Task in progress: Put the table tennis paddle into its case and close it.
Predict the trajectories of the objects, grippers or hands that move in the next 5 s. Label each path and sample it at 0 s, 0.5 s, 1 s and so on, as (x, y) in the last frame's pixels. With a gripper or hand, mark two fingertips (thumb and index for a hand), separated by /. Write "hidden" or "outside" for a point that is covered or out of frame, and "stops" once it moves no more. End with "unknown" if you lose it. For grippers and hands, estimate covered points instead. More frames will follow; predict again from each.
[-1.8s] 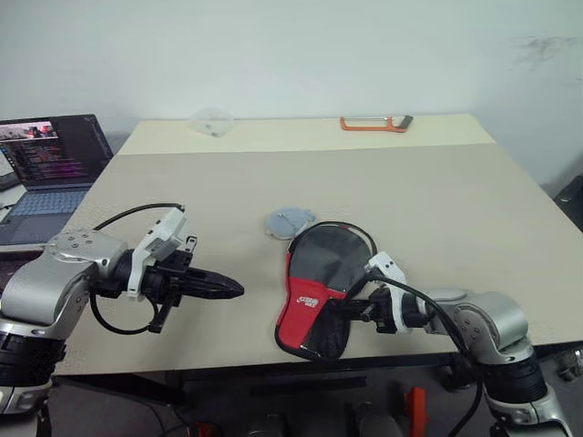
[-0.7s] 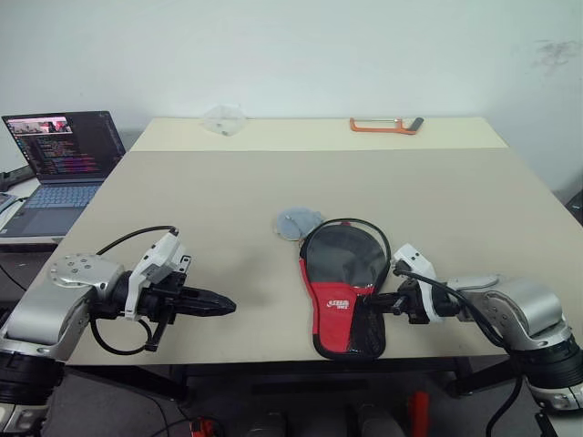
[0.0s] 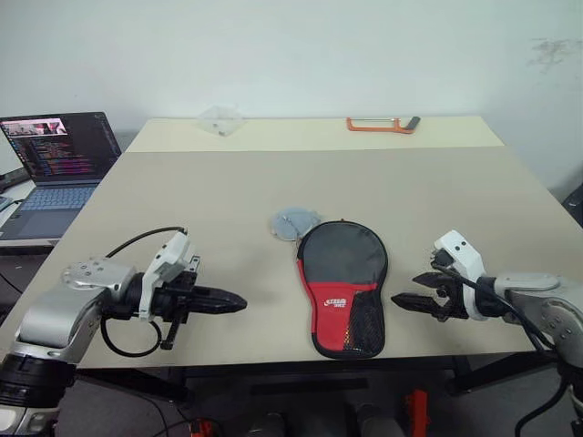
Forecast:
blue plush keychain: (295, 224) (295, 224) (295, 224) (295, 222) (294, 219) (294, 216) (295, 214) (299, 211) (332, 198) (342, 198) (308, 191)
left gripper: (246, 306)/(246, 302) (256, 252)/(246, 238) (270, 228)/(255, 205) (279, 228)/(267, 207) (283, 227)/(276, 216) (286, 226)/(282, 220) (290, 220)/(287, 215) (297, 212)/(294, 208) (334, 202)/(332, 198) (343, 202)/(341, 198) (310, 196)/(307, 191)
right gripper: (391, 299)/(412, 280) (338, 282)/(360, 262) (312, 277)/(334, 256) (309, 278)/(332, 258) (307, 279)/(331, 260) (306, 280)/(330, 261) (307, 284)/(329, 265) (306, 288)/(328, 268) (312, 298)/(332, 279) (312, 302)/(334, 282) (310, 304)/(332, 285)

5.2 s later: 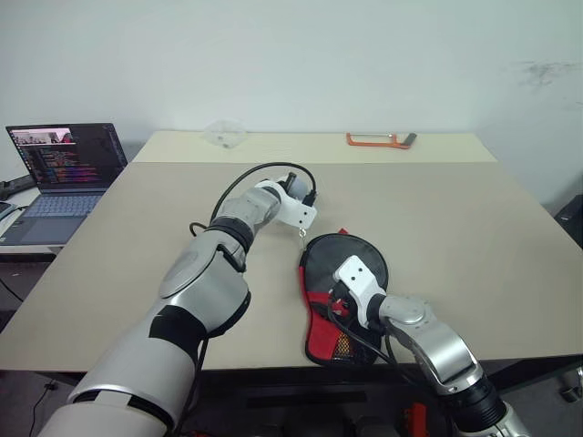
blue plush keychain: (294, 188) (302, 192) (312, 196) (332, 189) (364, 190) (367, 187) (343, 175) (361, 180) (360, 190) (364, 224) (381, 231)
white handheld controller: hidden hidden hidden (13, 127) (35, 117) (43, 108) (37, 77) (52, 102) (28, 154) (7, 208) hidden
left gripper: (297, 193)/(293, 188) (304, 196)/(301, 191) (313, 199)/(310, 195) (334, 193)/(331, 188) (365, 192)/(362, 186) (369, 187)/(367, 180) (345, 178)/(341, 172) (362, 181)/(359, 173) (362, 194)/(358, 188) (368, 227)/(365, 219) (357, 231)/(355, 195)
right gripper: (310, 304)/(332, 286) (308, 294)/(330, 271) (312, 283)/(333, 266) (319, 285)/(339, 269) (322, 288)/(343, 271) (322, 288)/(344, 272) (322, 292)/(344, 275) (322, 293)/(344, 276) (320, 294)/(342, 277) (310, 293)/(332, 275) (300, 298)/(326, 279)
hand on the left: outside outside outside (30, 118)/(24, 111) (50, 111)/(55, 107) (58, 100)/(60, 96) (50, 65)/(48, 60) (66, 92)/(69, 88) (45, 141)/(55, 137) (18, 188)/(36, 191) outside

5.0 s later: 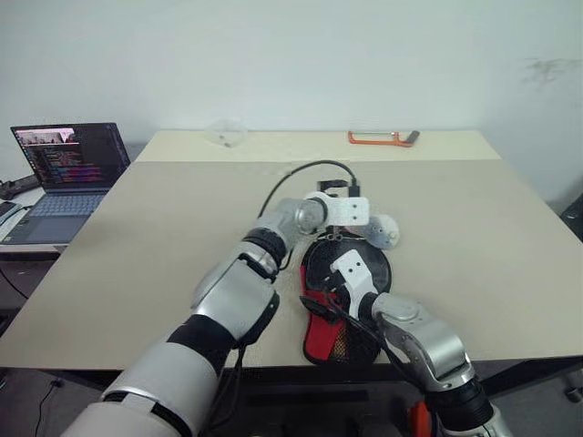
blue plush keychain: (381, 231) (385, 227) (385, 227) (381, 225) (377, 221) (379, 222) (378, 222) (380, 223) (382, 223) (381, 222) (376, 207)
left gripper: (357, 231)/(355, 195) (307, 232)/(295, 207) (299, 261)/(286, 232) (304, 273)/(293, 240) (311, 278)/(300, 245) (328, 275)/(317, 240) (349, 276)/(336, 244) (347, 286)/(339, 256) stops
right gripper: (300, 298)/(326, 279) (318, 295)/(347, 265) (379, 298)/(400, 267) (391, 283)/(406, 264) (390, 277)/(404, 259) (396, 273)/(412, 253) (404, 254)/(426, 225) (377, 237)/(400, 214) (373, 228)/(386, 212) (373, 223)/(381, 213) (368, 206)/(373, 200)

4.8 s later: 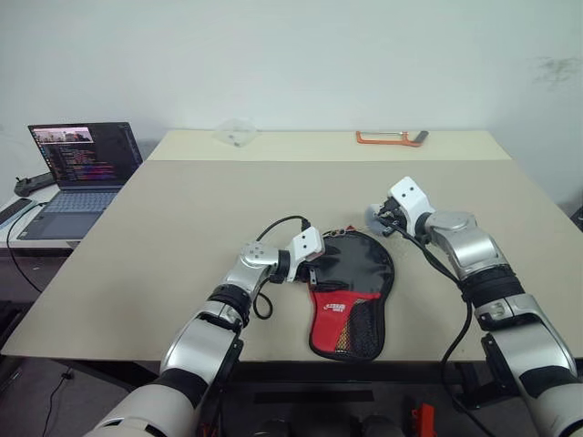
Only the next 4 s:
red and black paddle case: (350, 292) (350, 293) (353, 294) (356, 295) (362, 297) (369, 299) (371, 303) (365, 302) (357, 299)
blue plush keychain: (382, 219) (368, 188) (407, 205) (446, 222) (456, 307) (449, 391) (416, 429) hidden (385, 420)
left gripper: (349, 286)/(340, 258) (349, 287)/(340, 258) (352, 288)/(343, 257) (355, 289)/(345, 256) (362, 290)/(352, 257) (370, 290)/(360, 258) (382, 291)/(372, 258) (379, 290)/(368, 257) (331, 283)/(320, 251)
right gripper: (375, 218)/(381, 211) (357, 189)/(363, 183) (400, 207)/(405, 200) (444, 225)/(447, 218) (455, 311)/(457, 304) (449, 396)/(451, 388) (422, 435)/(426, 432) (402, 420)/(414, 389) (388, 328)/(408, 289)

